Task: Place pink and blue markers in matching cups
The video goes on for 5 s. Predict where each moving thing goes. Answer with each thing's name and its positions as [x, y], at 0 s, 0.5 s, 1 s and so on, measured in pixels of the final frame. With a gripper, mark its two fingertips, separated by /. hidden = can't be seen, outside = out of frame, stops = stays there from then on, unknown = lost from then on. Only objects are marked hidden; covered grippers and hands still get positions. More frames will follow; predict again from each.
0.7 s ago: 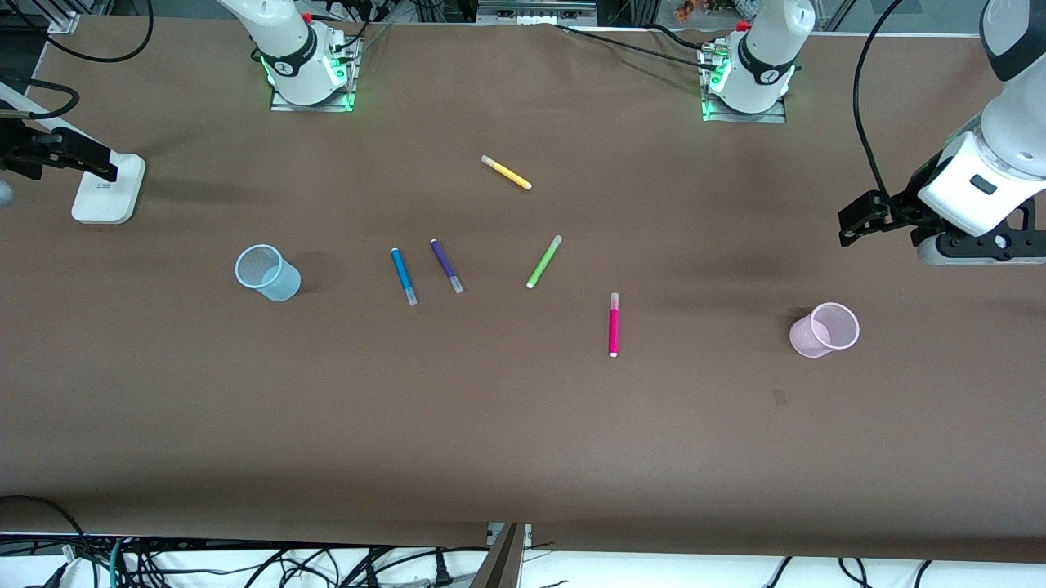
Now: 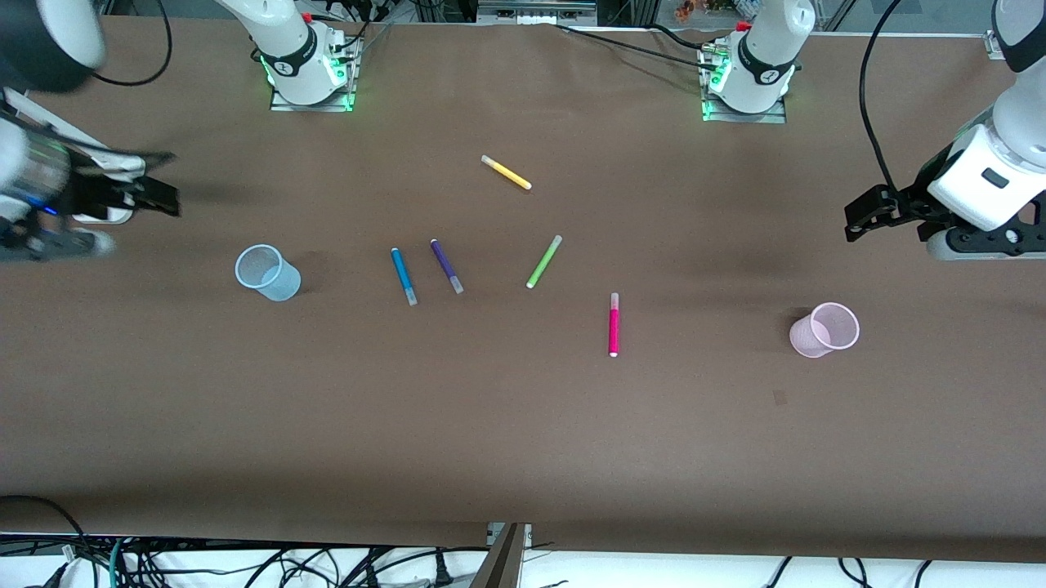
blue marker: [404, 276] [404, 276] [404, 276] [404, 276] [404, 276] [404, 276] hidden [281, 271] [259, 262] [264, 269] [266, 273]
robot's left gripper: [849, 235]/[916, 235] [732, 252]/[790, 260] [624, 283]/[671, 291] [597, 298]/[638, 306] [601, 303]/[634, 310] [615, 308]/[623, 310] [645, 298]/[653, 300] [765, 293]/[774, 297] [885, 276]/[894, 282] [876, 288]/[883, 295] [866, 298]/[881, 311]
robot's right gripper: [109, 213]/[173, 210] [257, 286]/[308, 274] [359, 305]/[402, 291] [380, 303]/[421, 292] [393, 296]/[410, 292] [394, 301]/[402, 299] [305, 287]/[312, 281] [285, 273]/[288, 265] [276, 267]/[276, 258] [270, 275]/[272, 252] [206, 286]/[231, 244]

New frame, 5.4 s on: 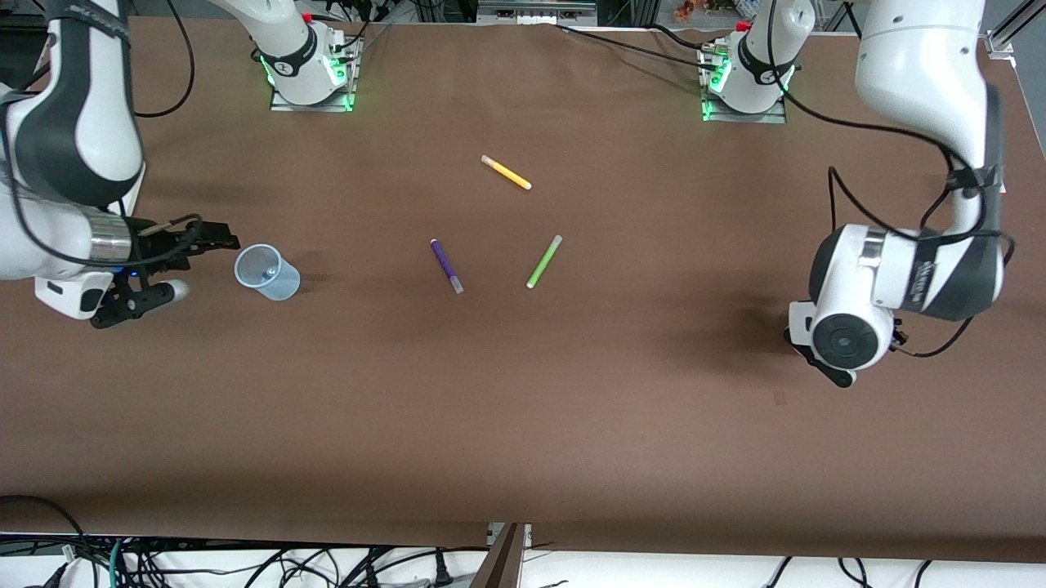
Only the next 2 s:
robot's left gripper: [846, 292]/[886, 323] [829, 267]/[887, 289] [859, 240]/[925, 248] [877, 223]/[941, 226] unknown
robot's right gripper: [188, 261]/[235, 243] [114, 204]/[176, 196] [33, 147]/[105, 145] [52, 144]/[120, 146] unknown

